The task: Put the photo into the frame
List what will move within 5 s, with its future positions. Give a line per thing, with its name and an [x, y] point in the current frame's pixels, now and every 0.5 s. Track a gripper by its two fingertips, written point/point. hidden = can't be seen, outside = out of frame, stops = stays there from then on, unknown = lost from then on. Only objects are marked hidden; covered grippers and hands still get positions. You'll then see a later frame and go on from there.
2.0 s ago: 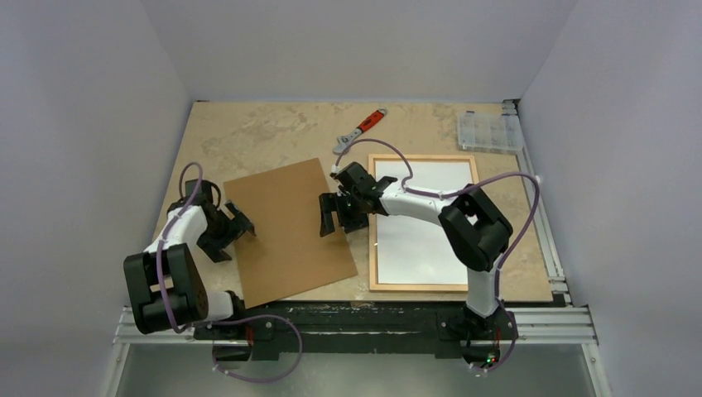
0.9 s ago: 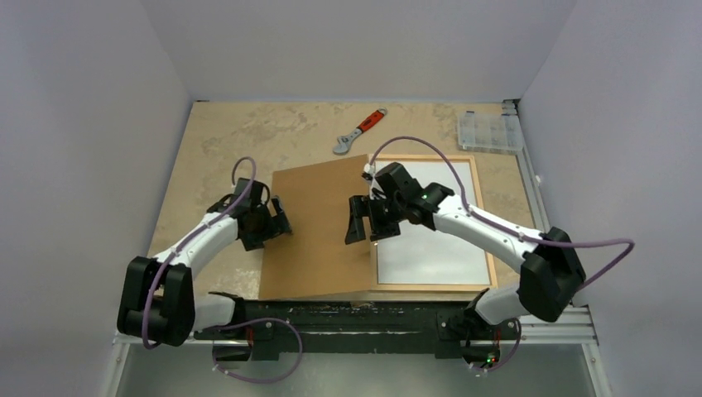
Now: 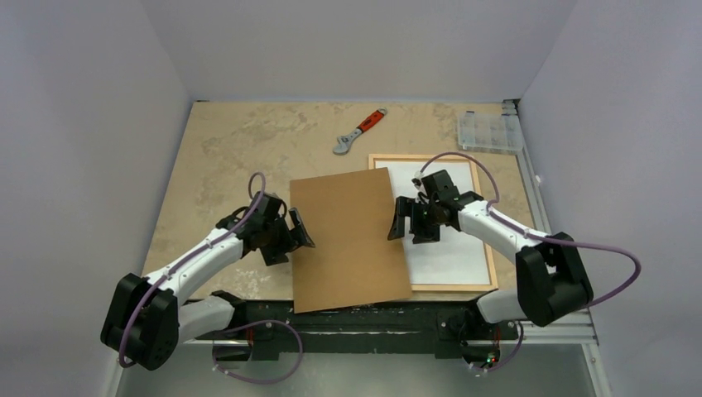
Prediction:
brown backing board: [348, 237] [355, 224] [363, 212] [341, 216] [337, 216] [336, 216] [338, 216] [337, 216] [326, 222] [319, 225] [303, 224]
robot's left gripper: [290, 258]/[312, 245] [294, 260]/[313, 249] [318, 249]/[336, 239] [323, 252]/[343, 244] [311, 234]/[333, 225] [305, 226]/[321, 215] [305, 221]/[319, 212] [304, 216]/[316, 210] [296, 217]/[309, 210] [287, 227]/[287, 227] [266, 230]/[266, 230]
robot's right gripper: [390, 237]/[411, 241] [381, 233]/[393, 236] [370, 209]/[381, 211] [349, 213]/[355, 212] [345, 212]/[348, 212] [344, 219]/[349, 220] [344, 221]/[349, 222] [344, 223]/[350, 225] [345, 226]/[351, 227] [354, 232]/[372, 231] [369, 238]/[387, 238]

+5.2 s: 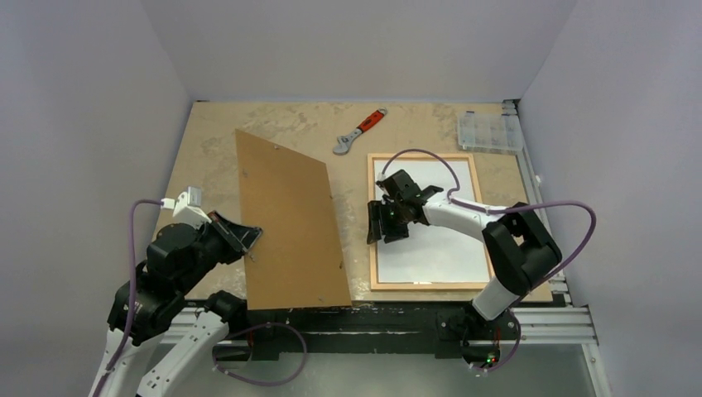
brown backing board: [293, 223] [289, 222] [278, 222] [292, 215] [313, 206] [323, 200] [324, 196] [326, 195] [336, 193] [374, 196] [400, 197]
wooden picture frame: [427, 220] [411, 227] [401, 232] [399, 232] [399, 232] [399, 232] [399, 232] [399, 232] [399, 232] [402, 232] [407, 232]
robot's left gripper: [261, 228]/[261, 228] [258, 229]/[258, 229] [242, 235]/[242, 235] [249, 232]/[249, 232] [271, 219]/[271, 219] [273, 214]/[273, 214] [268, 213]/[268, 213] [269, 215]/[273, 213] [255, 228]/[274, 216] [278, 238]/[303, 226] [324, 244]/[348, 239]
robot's right gripper: [369, 241]/[383, 240] [346, 249]/[356, 247] [330, 262]/[345, 257] [363, 224]/[381, 223] [378, 219]/[381, 221] [383, 207]/[379, 210] [386, 207]/[384, 207] [387, 206]/[387, 206] [386, 197]/[386, 197] [414, 199]/[414, 199] [436, 186]/[436, 186]

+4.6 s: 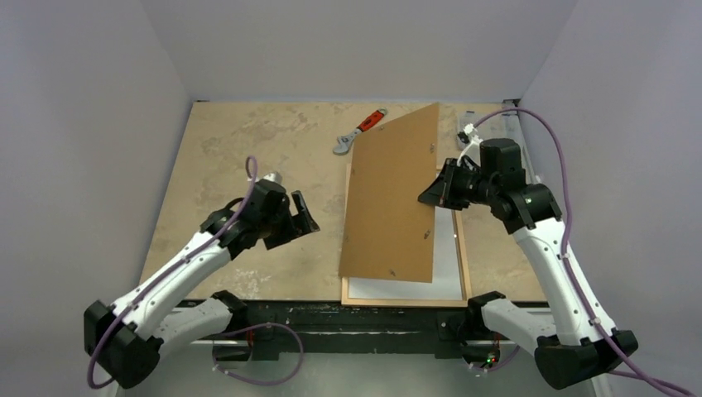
brown backing board: [388, 197] [404, 196] [416, 196] [407, 202] [399, 204] [391, 208] [386, 211] [385, 213] stops
wooden picture frame: [404, 232] [408, 232] [409, 233] [395, 234] [387, 235] stops
robot's left gripper: [292, 238]/[317, 228] [337, 241]/[360, 237] [351, 244]/[358, 243] [331, 246]/[334, 245] [318, 245]/[339, 240] [302, 244]/[320, 235] [307, 245]/[321, 236] [313, 248]/[323, 242] [319, 247]/[326, 244] [313, 248]/[322, 244] [320, 246]/[327, 244]
robot's right gripper: [422, 196]/[422, 196] [441, 183]/[441, 183] [443, 183]/[443, 183] [433, 188]/[433, 188] [425, 187]/[425, 187] [418, 189]/[418, 189] [421, 195]/[421, 195] [420, 198]/[420, 198] [418, 199]/[418, 199] stops

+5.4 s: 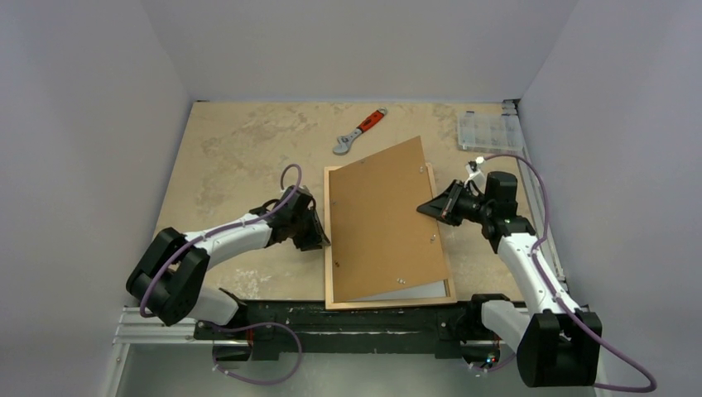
brown backing board: [387, 219] [385, 224] [386, 229] [385, 231] [384, 232] [384, 232] [383, 232] [382, 232] [380, 232] stops
robot's left gripper: [323, 245]/[328, 243] [322, 245]/[327, 243] [321, 246]/[327, 243] [321, 245]/[327, 243] [321, 246]/[328, 244] [319, 247]/[326, 244] [318, 243]/[328, 240] [318, 249]/[329, 245] [317, 248]/[335, 243] [310, 262]/[331, 259] [315, 264]/[325, 263]
robot's right gripper: [419, 208]/[419, 208] [420, 214]/[421, 215] [420, 223]/[426, 226] [416, 227]/[428, 233] [408, 229]/[427, 234] [409, 227]/[434, 232] [414, 222]/[440, 229] [415, 228]/[440, 237] [410, 232]/[435, 239] stops

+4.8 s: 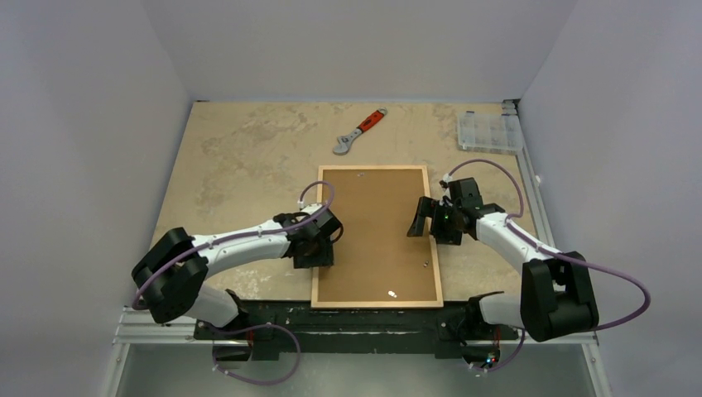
brown backing board: [375, 232] [375, 232] [373, 232] [357, 231] [353, 232] stops
wooden picture frame: [375, 232] [375, 232] [373, 232] [357, 231] [353, 232] stops
robot's left gripper: [311, 265]/[328, 264] [316, 264]/[321, 264] [313, 259]/[336, 256] [298, 258]/[321, 251] [291, 258]/[315, 251] stops
robot's right gripper: [409, 234]/[432, 240] [408, 234]/[432, 241] [407, 235]/[430, 241] [391, 235]/[415, 239] [393, 241]/[418, 244] [399, 256]/[418, 256] [403, 258]/[413, 256] [409, 255]/[409, 255] [399, 257]/[417, 254] [410, 261]/[410, 261] [390, 261]/[416, 255]

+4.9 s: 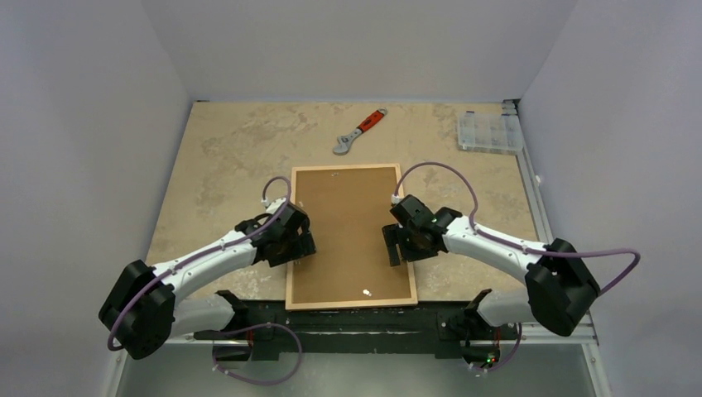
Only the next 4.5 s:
brown backing board: [350, 232] [359, 230] [367, 227] [372, 233] [371, 235] [368, 236] [364, 250] stops
wooden picture frame: [350, 232] [359, 230] [367, 227] [372, 233] [371, 235] [368, 236] [364, 250] stops
robot's left gripper: [289, 259]/[312, 251] [291, 256]/[313, 249] [308, 250]/[330, 246] [315, 256]/[337, 253] [300, 252]/[327, 244] [308, 248]/[328, 244] [296, 261]/[323, 256] [300, 259]/[325, 252] stops
robot's right gripper: [394, 262]/[415, 257] [389, 250]/[417, 249] [397, 223]/[423, 227] [405, 232]/[430, 236] [401, 223]/[429, 226] [396, 226]/[423, 226] [397, 239]/[425, 238] [396, 216]/[424, 216] [397, 220]/[422, 220] [408, 216]/[424, 216]

